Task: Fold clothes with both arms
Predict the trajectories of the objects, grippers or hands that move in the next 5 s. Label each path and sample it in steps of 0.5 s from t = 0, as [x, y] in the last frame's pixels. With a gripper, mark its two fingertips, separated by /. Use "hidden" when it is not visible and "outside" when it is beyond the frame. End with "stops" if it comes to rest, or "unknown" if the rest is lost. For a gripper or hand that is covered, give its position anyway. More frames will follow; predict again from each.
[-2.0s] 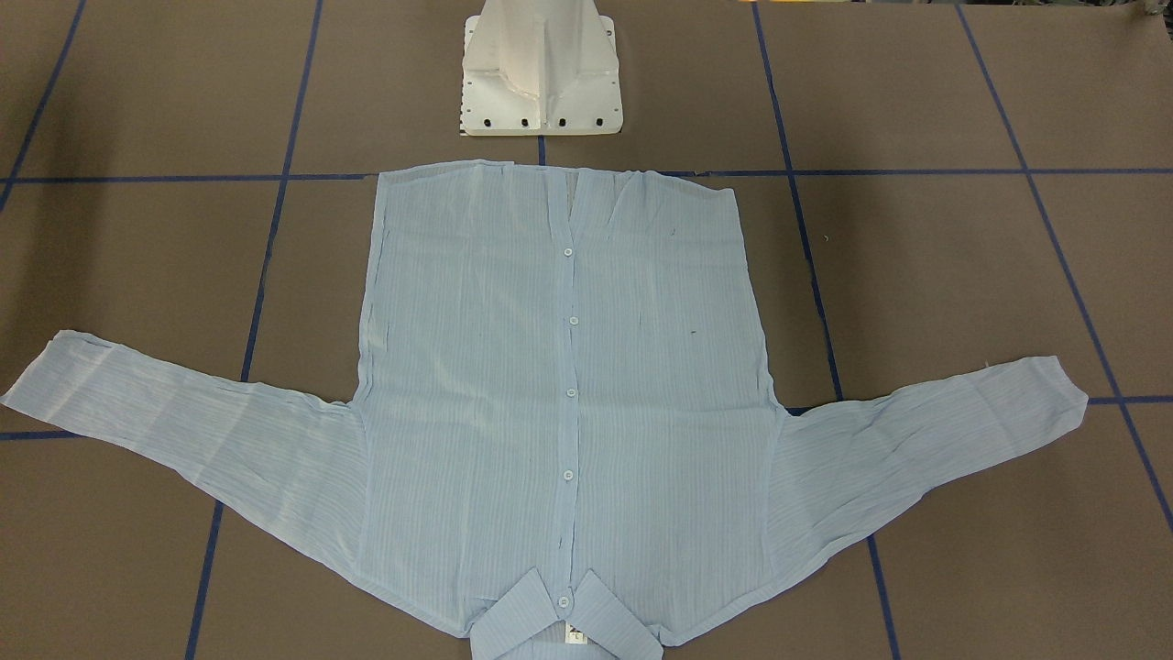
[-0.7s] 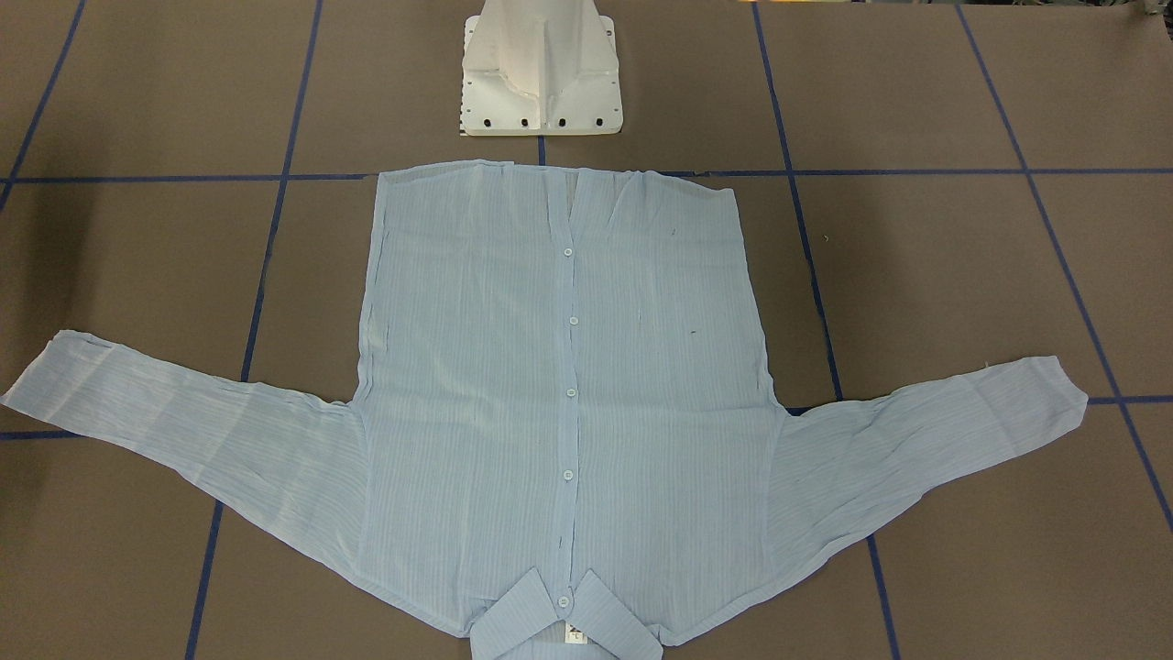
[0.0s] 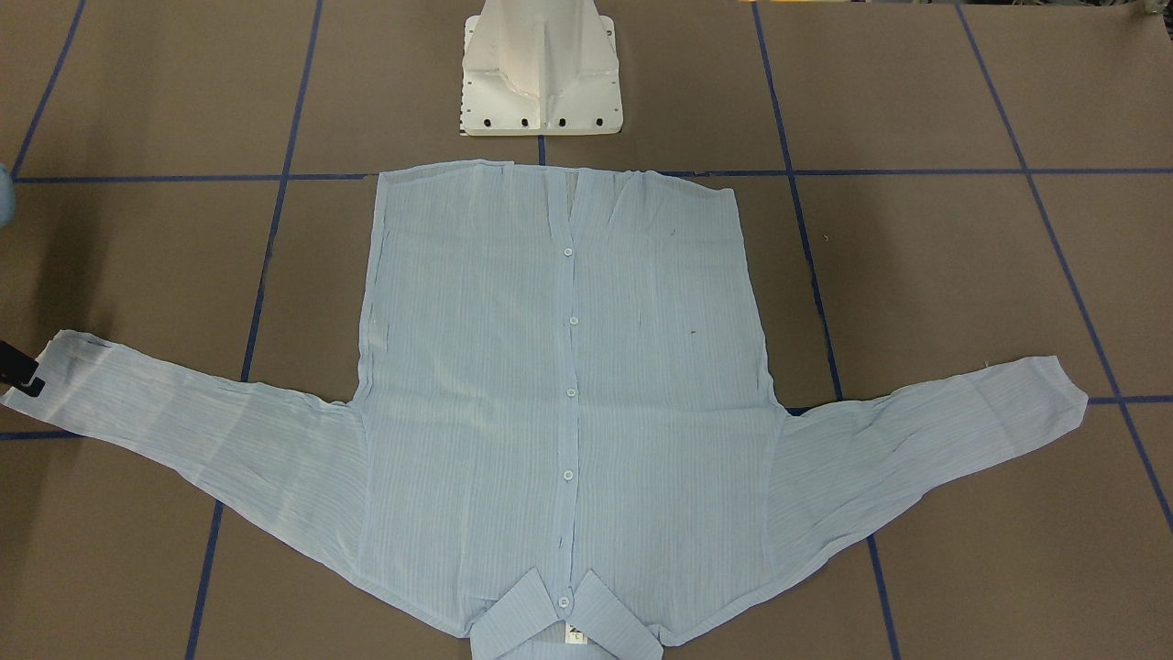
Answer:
light blue button-up shirt: [559, 407] [559, 407] [560, 407] [561, 407] [564, 407] [577, 407] [589, 407] [599, 407] stops
robot's right gripper: [39, 391]/outside [42, 387]/outside [47, 386]/[7, 383] [37, 389]/[37, 389] [80, 401]/[79, 401] [269, 423]/[269, 423] [444, 434]/[444, 434] [601, 424]/[600, 424] [671, 398]/[668, 398] [724, 381]/[662, 390] [667, 403]/[589, 404]

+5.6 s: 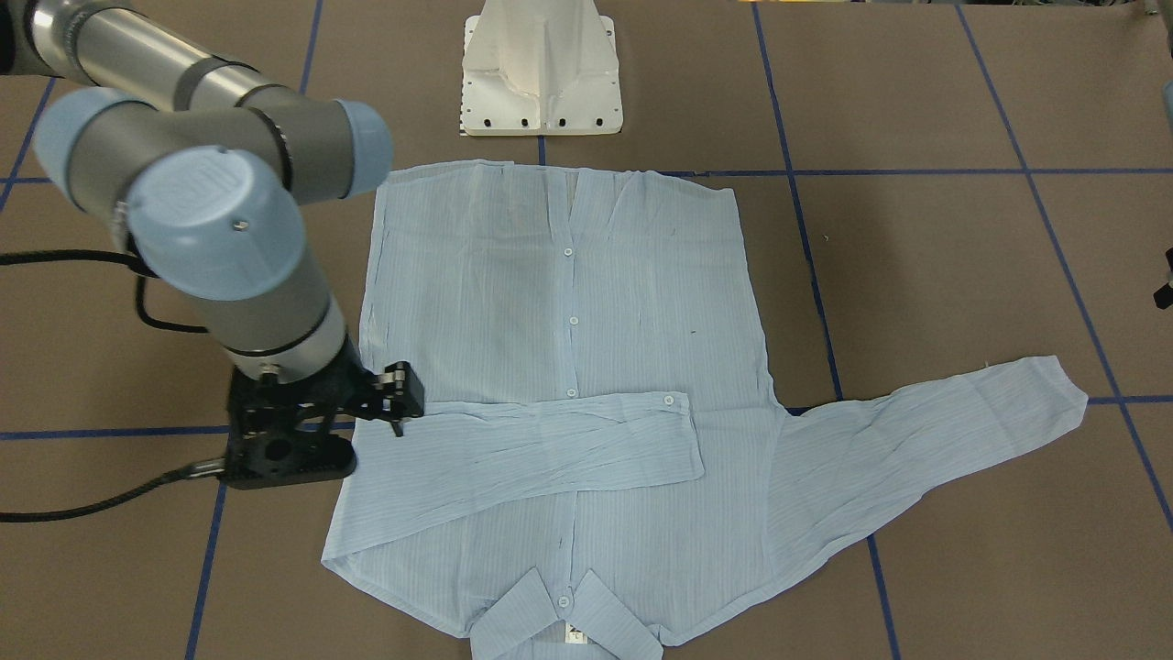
robot's left gripper: outside/[1161, 304] outside/[1132, 337] [1157, 386]/[1090, 376] [1119, 385]/[1057, 377] [1088, 379]/[1030, 371] [1075, 369]/[1025, 362] [1070, 364]/[1027, 358] [1062, 363]/[1030, 359] [1042, 363]/[1041, 363] [1022, 363]/[1021, 363] [993, 390]/[991, 390]
robot's right gripper: [403, 429]/[311, 439] [135, 341]/[32, 363] outside outside stops

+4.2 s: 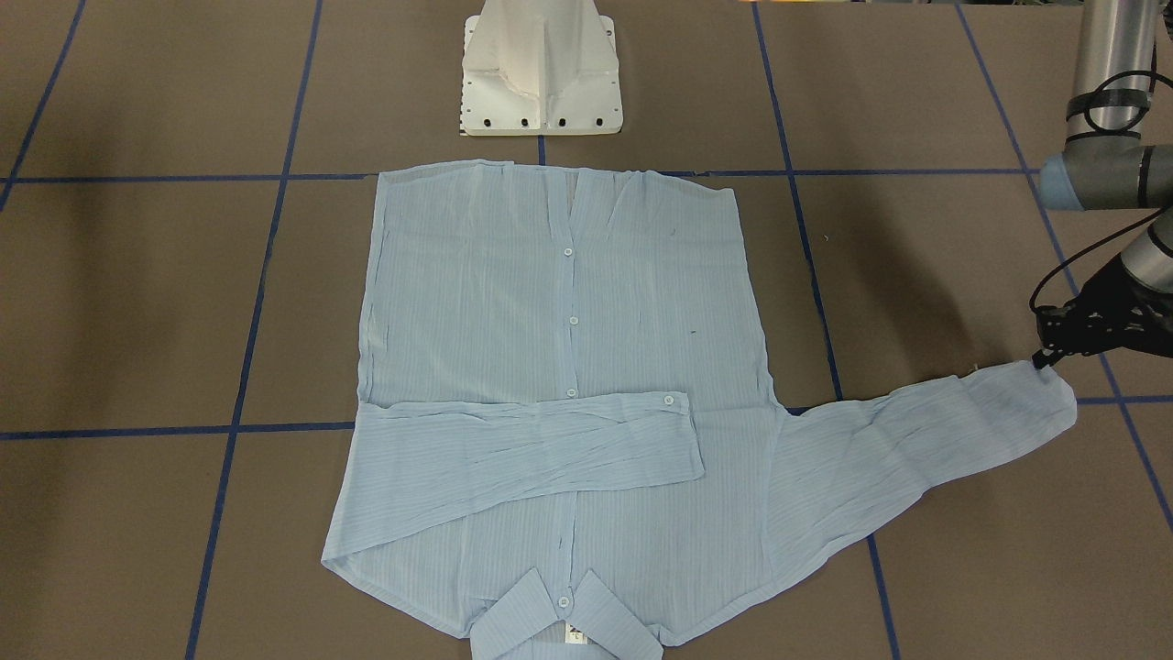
light blue button-up shirt: [609, 405] [605, 405] [596, 405] [585, 405] [575, 405] [567, 403] stops
robot's left gripper: [1036, 365]/[1035, 364] [1012, 371]/[1011, 371] [973, 410]/[972, 410] [871, 432]/[869, 431] [662, 400]/[661, 400] [507, 347]/[506, 346] [474, 318]/[449, 309] [524, 295]/[464, 273] [627, 262]/[565, 238] [726, 238]/[666, 218] [782, 222]/[724, 212]
robot's right gripper: outside outside outside outside outside outside outside outside [149, 226]/[82, 227] [271, 197]/[210, 192] [324, 176]/[267, 171]

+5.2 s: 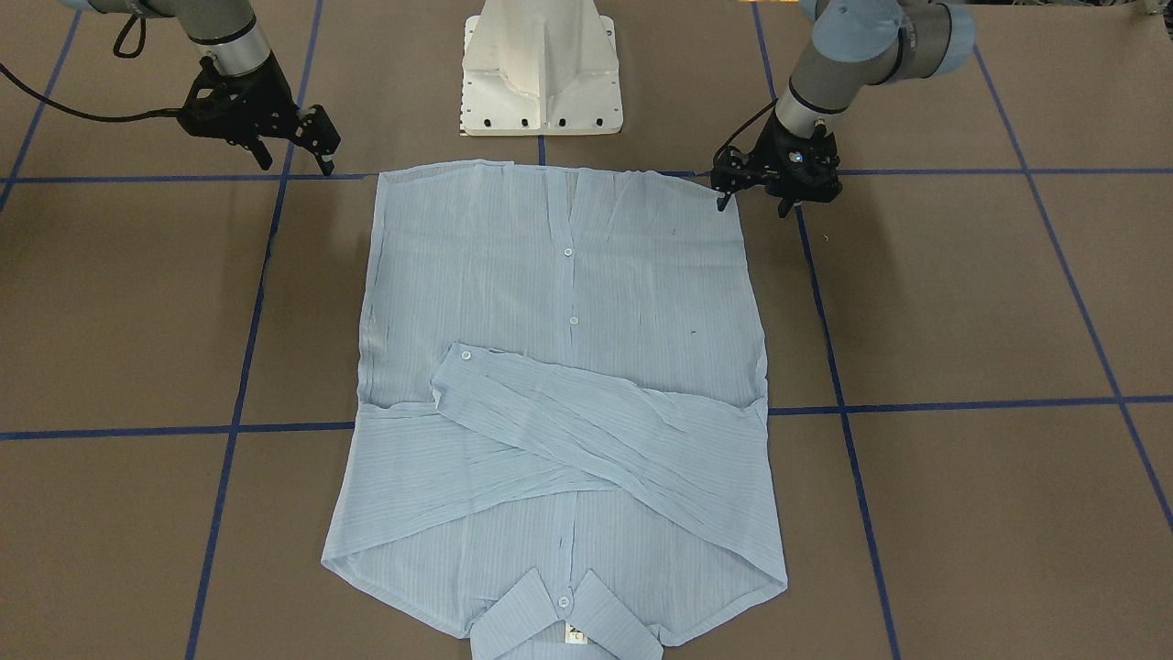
robot's left gripper: [776, 216]/[720, 209] [751, 202]/[708, 201] [737, 203]/[713, 202] [734, 203]/[717, 202] [732, 201]/[716, 200] [723, 199]/[722, 199] [716, 195]/[716, 195] [707, 187]/[706, 187] [705, 186]/[705, 186] [705, 185]/[704, 185] [700, 176]/[699, 176]
robot's right gripper: [329, 174]/[272, 169] [330, 173]/[274, 168] [331, 172]/[274, 167] [332, 172]/[276, 167] [334, 170]/[277, 165] [336, 170]/[280, 165] [360, 176]/[308, 171] [388, 195]/[349, 192] [392, 194]/[365, 192] [398, 188]/[387, 187] [388, 169]/[388, 169]

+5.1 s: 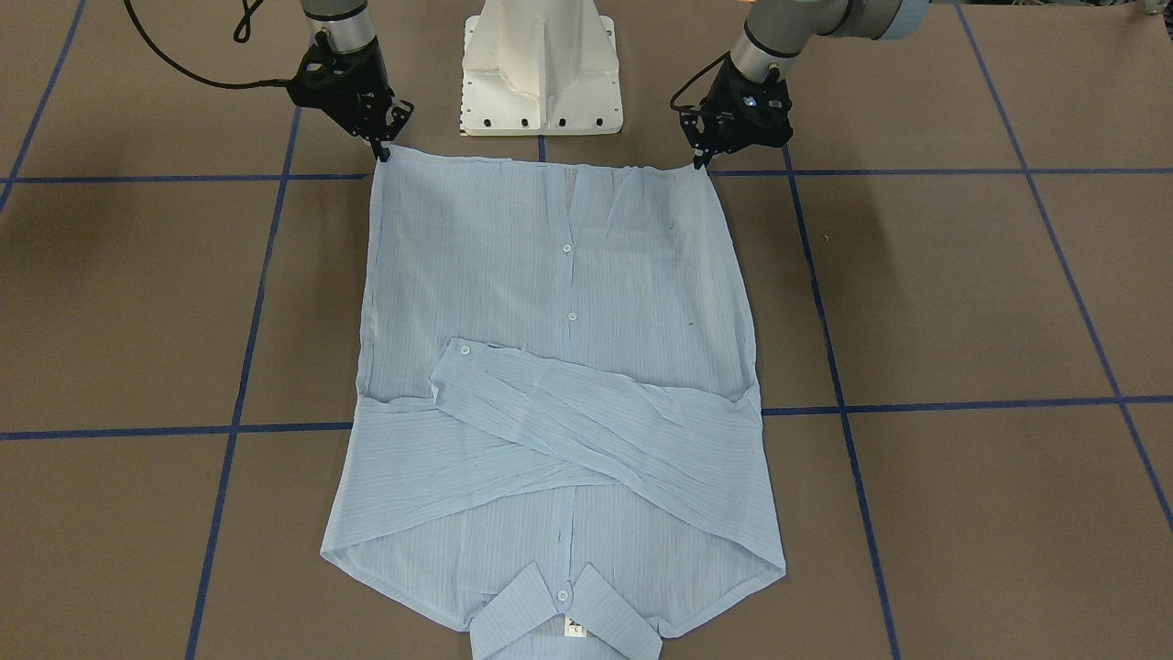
light blue button-up shirt: [555, 394] [538, 320] [520, 249] [517, 299] [516, 334] [519, 341] [522, 349] stops
robot's left gripper: [697, 169]/[696, 169] [668, 72]/[668, 72] [671, 42]/[671, 42] [689, 165]/[688, 165] [712, 267]/[712, 267] [724, 369]/[724, 369] [726, 391]/[726, 391] [722, 384]/[709, 382] [758, 351]/[706, 337] [762, 297]/[706, 280] [730, 266]/[677, 256]
robot's right gripper: [385, 160]/[385, 160] [358, 47]/[358, 47] [343, 2]/[343, 1] [319, 117]/[319, 117] [304, 229]/[303, 229] [310, 323]/[310, 323] [306, 382]/[306, 382] [310, 389]/[300, 386] [311, 392]/[252, 378] stops

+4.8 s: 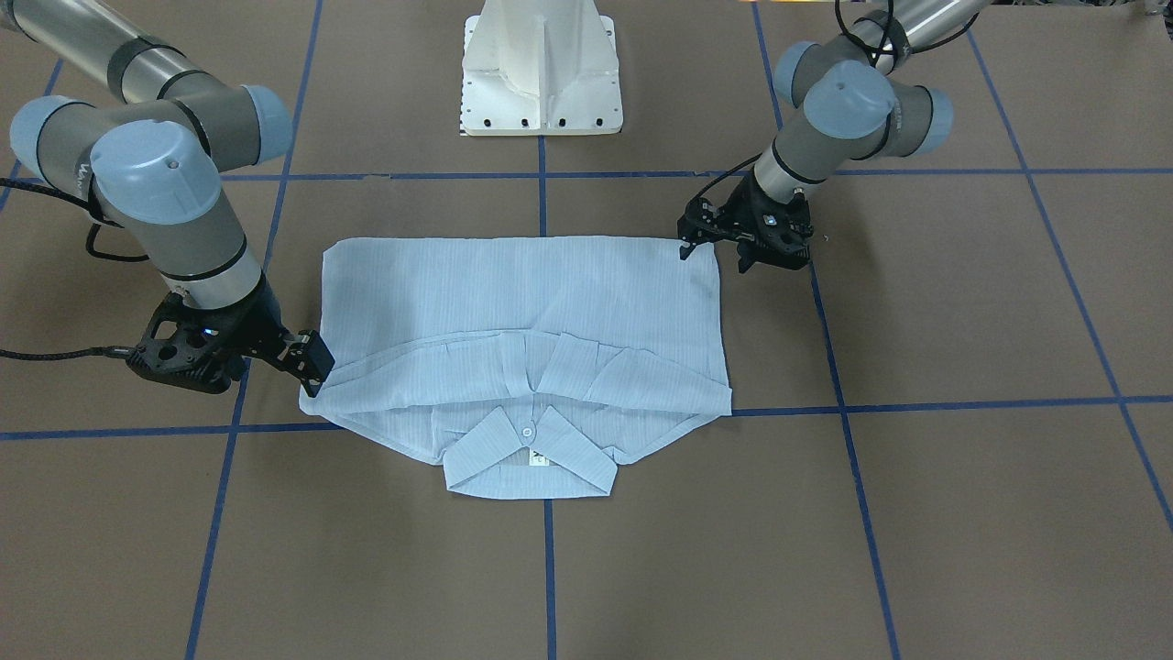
light blue button-up shirt: [522, 350] [522, 350] [521, 350] [564, 356] [622, 365] [657, 392] [685, 424] [713, 457] stops
robot's left gripper: [738, 272]/[684, 259] [718, 264]/[671, 257] [693, 259]/[671, 256] [700, 257]/[699, 257] [816, 334]/[815, 334] [865, 486]/[865, 486] [914, 580]/[896, 576] [947, 543]/[869, 522] [945, 535]/[865, 513] [946, 530]/[867, 509] [949, 527]/[870, 506]
robot's right gripper: [315, 391]/[245, 377] [316, 390]/[247, 376] [316, 390]/[246, 376] [317, 390]/[248, 375] [327, 387]/[259, 373] [347, 383]/[278, 371] [379, 384]/[312, 370] [495, 415]/[432, 390] [561, 427]/[504, 396] [577, 424]/[527, 400] [577, 420]/[535, 400]

